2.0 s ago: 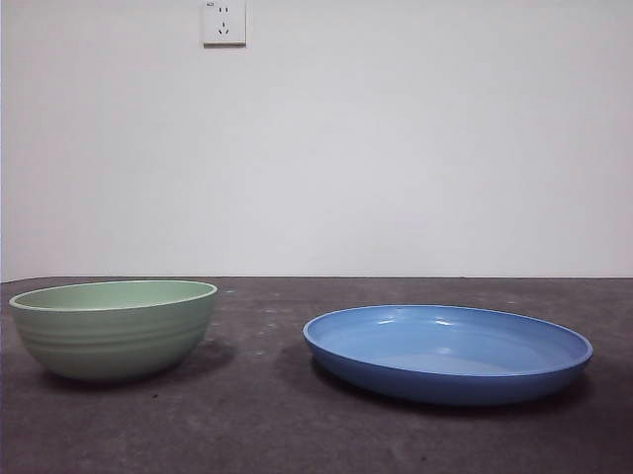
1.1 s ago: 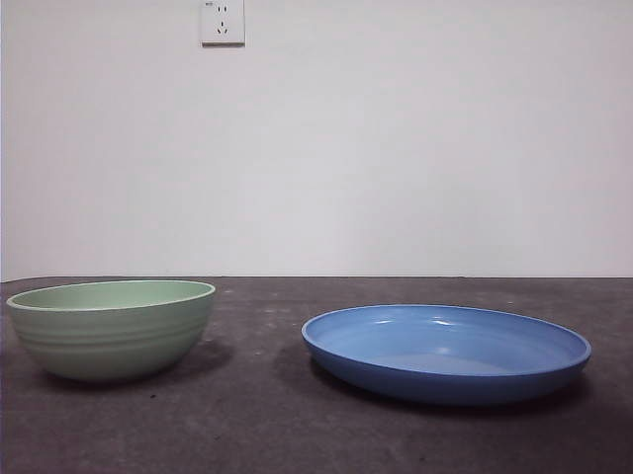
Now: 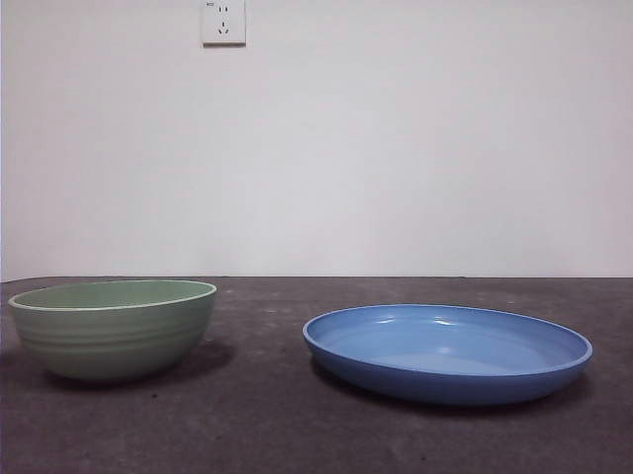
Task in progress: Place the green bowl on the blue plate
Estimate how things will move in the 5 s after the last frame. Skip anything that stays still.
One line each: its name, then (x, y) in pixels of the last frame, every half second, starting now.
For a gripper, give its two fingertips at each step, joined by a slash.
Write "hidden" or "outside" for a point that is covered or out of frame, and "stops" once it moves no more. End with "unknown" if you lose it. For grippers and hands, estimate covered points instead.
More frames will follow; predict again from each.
green bowl: (113, 330) (113, 330) (113, 330) (113, 330) (113, 330) (113, 330) (105, 326) (230, 218) (375, 248) (419, 298) (440, 322)
left gripper: outside outside (47, 8)/(0, 17) (39, 61)/(0, 78) (94, 166)/(0, 187) (100, 285)/(0, 307) (49, 323)/(25, 329) (166, 220)/(156, 223) (322, 245)/(299, 252) (382, 273)/(330, 289) (398, 212)/(314, 244)

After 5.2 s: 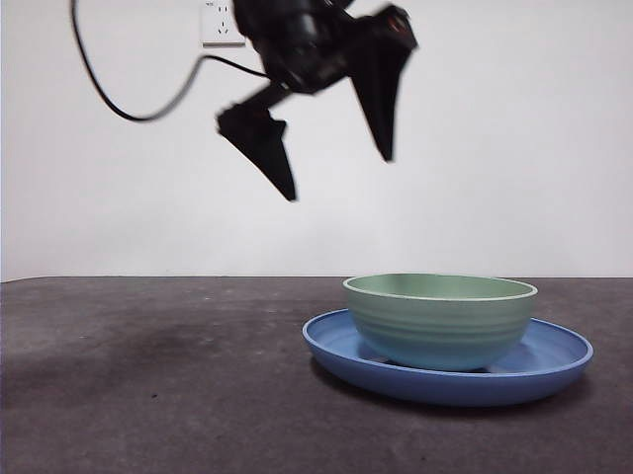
green bowl: (440, 322) (440, 322) (440, 322) (440, 322) (439, 322) (432, 322) (431, 322) (407, 295) (324, 255) (255, 289) (246, 328)
blue plate: (447, 355) (447, 355) (447, 355) (447, 355) (447, 355) (447, 355) (446, 355) (424, 325) (341, 285) (271, 321) (263, 360)
left gripper: (389, 161)/(294, 200) outside (36, 65)/(0, 79) (26, 38)/(0, 51) (13, 2)/(0, 15) (13, 2)/(0, 15) (11, 3)/(0, 16) stops
right gripper: outside outside outside outside (567, 296)/(631, 310) (535, 342)/(601, 355) (537, 348)/(566, 355) (518, 320)/(527, 322) (439, 278)/(447, 282) (381, 313)/(391, 318) (395, 268)/(436, 288)

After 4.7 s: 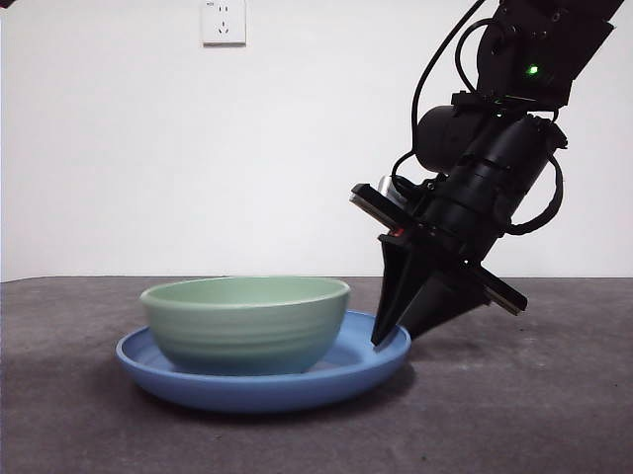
right gripper: (376, 346)/(388, 352) (411, 201)/(479, 232) (433, 109)/(537, 157) outside outside outside outside outside outside outside outside

